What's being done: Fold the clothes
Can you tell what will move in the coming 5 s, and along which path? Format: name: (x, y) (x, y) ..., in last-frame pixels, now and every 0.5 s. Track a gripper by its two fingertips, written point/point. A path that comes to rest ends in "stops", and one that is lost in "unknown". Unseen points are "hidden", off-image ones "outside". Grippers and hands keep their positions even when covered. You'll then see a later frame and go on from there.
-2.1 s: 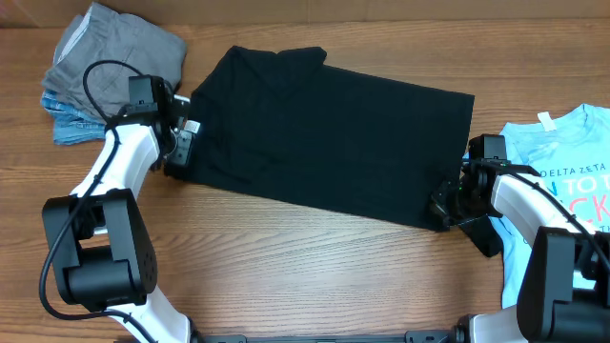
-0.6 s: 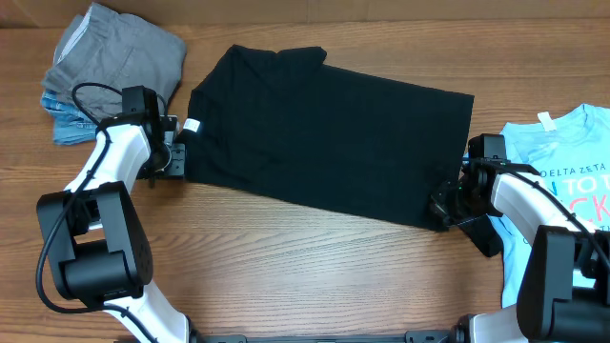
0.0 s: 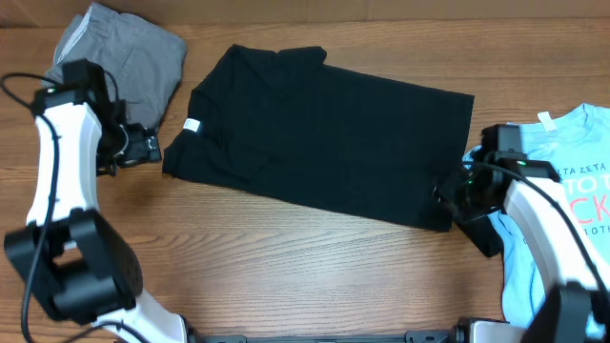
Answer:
black t-shirt: (324, 140) (324, 140) (324, 140) (324, 140) (321, 141) (315, 143) (304, 148) (289, 159) (286, 169) stops
robot's left gripper: (112, 170)/(155, 159) (99, 190)/(150, 170) (143, 209)/(185, 188) (158, 201)/(198, 182) (162, 176)/(198, 159) (178, 174)/(185, 170) (157, 210)/(160, 208) (152, 232)/(154, 231) (146, 245)/(150, 243) (136, 247)/(158, 234) (138, 246)/(158, 234)
robot's right gripper: (432, 196)/(448, 208) (430, 177)/(451, 192) (426, 191)/(450, 210) (418, 211)/(441, 232) (415, 208)/(438, 228) (418, 213)/(441, 230) (429, 221)/(452, 240) (422, 228)/(428, 235) (443, 245)/(455, 254) (425, 221)/(442, 237) (428, 231)/(428, 232)

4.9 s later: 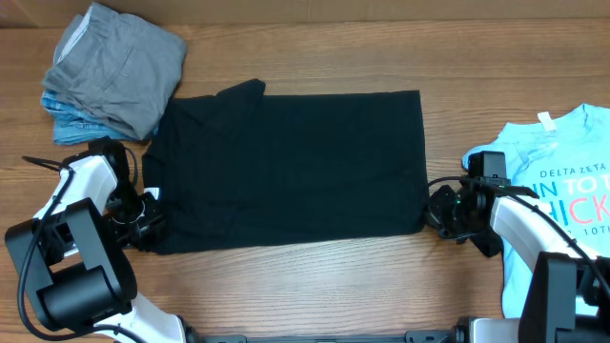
black t-shirt: (286, 169) (301, 185) stops
robot's left gripper: (137, 247)/(159, 234) (139, 246)/(161, 233) (117, 218)/(140, 205) (137, 197)/(167, 185) (204, 211)/(224, 210) (222, 225)/(238, 228) (224, 239)/(246, 244) (224, 240)/(236, 244) (220, 226)/(220, 226) (213, 166)/(244, 177) (189, 187)/(232, 202)
robot's right gripper: (426, 223)/(426, 224) (442, 250)/(456, 262) (449, 200)/(469, 214) (429, 188)/(449, 201) (425, 214)/(429, 216) (417, 241)/(420, 243) (419, 242)/(423, 245) stops

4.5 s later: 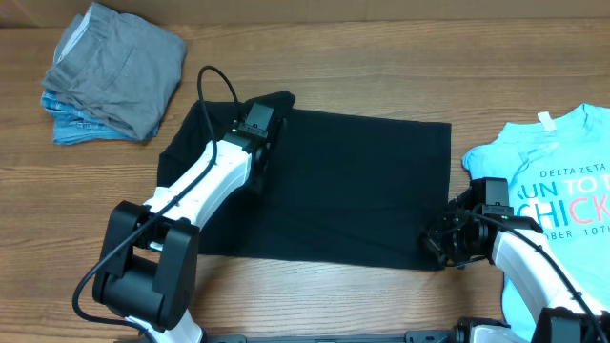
robot's left gripper: (213, 166)/(244, 177) (189, 187)/(232, 202) (153, 162)/(206, 173) (125, 158)/(190, 158) (136, 156)/(201, 154) (129, 179)/(193, 166) (163, 196)/(215, 182) (184, 158)/(230, 151) (182, 165)/(228, 162) (225, 155)/(236, 155) (200, 169)/(238, 169)
robot's right gripper: (422, 243)/(423, 244) (421, 244)/(423, 246) (419, 243)/(426, 249) (424, 180)/(441, 194) (416, 174)/(438, 190) (417, 176)/(442, 189) (429, 187)/(461, 201) (431, 187)/(463, 203) (423, 188)/(453, 204) stops

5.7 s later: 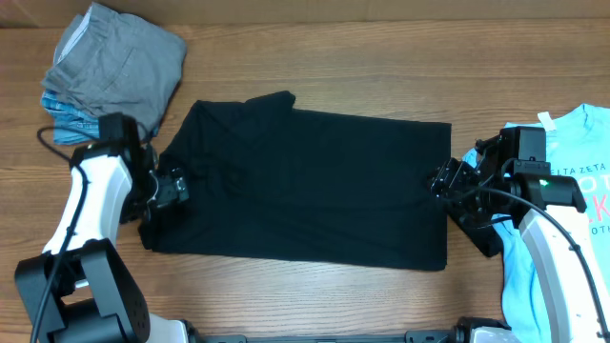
robot's left gripper: (144, 213)/(184, 198) (176, 217)/(176, 217) (161, 210)/(171, 205) (155, 216)/(175, 208) (155, 216)/(175, 208) (156, 216)/(174, 208) (155, 217)/(176, 209) (157, 198)/(187, 187) (170, 181)/(178, 179) (171, 181)/(173, 180) (169, 181)/(173, 180)
robot's right gripper: (424, 186)/(452, 204) (424, 186)/(453, 204) (432, 200)/(462, 220) (429, 206)/(451, 220) (419, 205)/(439, 216) (423, 216)/(424, 216) (444, 217)/(444, 217) (447, 213)/(447, 214) (447, 214)/(447, 214) (450, 215)/(450, 215) (457, 204)/(465, 209)

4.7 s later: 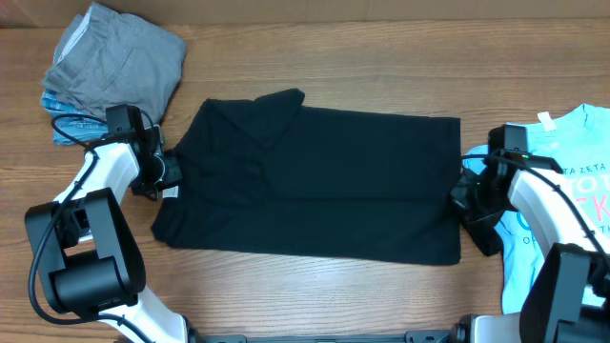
black t-shirt: (313, 180) (312, 180) (312, 180) (312, 180) (312, 180) (307, 181) (299, 184) (290, 188) (291, 192) (296, 195) (296, 195)
robot's left gripper: (170, 181)/(172, 180) (167, 183)/(174, 181) (187, 166)/(203, 164) (180, 168)/(203, 163) (171, 211)/(205, 201) (179, 230)/(201, 223) (153, 247)/(160, 242) (156, 253)/(165, 247) (154, 250)/(165, 243) (158, 247)/(170, 239) (167, 173)/(199, 163)
robot's right gripper: (461, 211)/(461, 211) (458, 196)/(468, 202) (443, 172)/(456, 181) (408, 182)/(424, 189) (412, 188)/(432, 197) (425, 196)/(451, 210) (425, 200)/(452, 217) (417, 241)/(432, 253) (432, 268)/(432, 268) (447, 266)/(452, 269) (440, 191)/(461, 206)

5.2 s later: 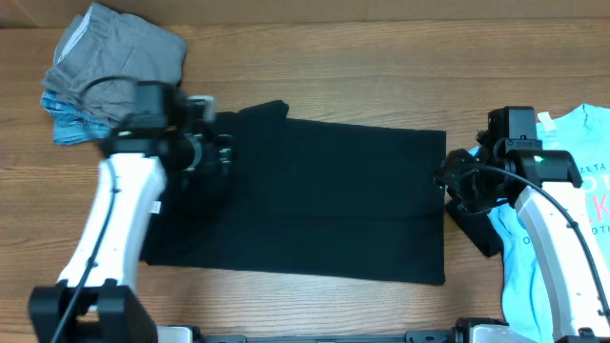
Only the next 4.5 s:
robot's left gripper: (203, 150)/(239, 153) (227, 137)/(258, 144) (236, 143)/(248, 146) (233, 134)/(249, 138) (236, 153)/(254, 157) (236, 155)/(256, 159) (231, 152)/(253, 157) (227, 154)/(249, 159) (220, 150)/(243, 155) (201, 127)/(237, 134)

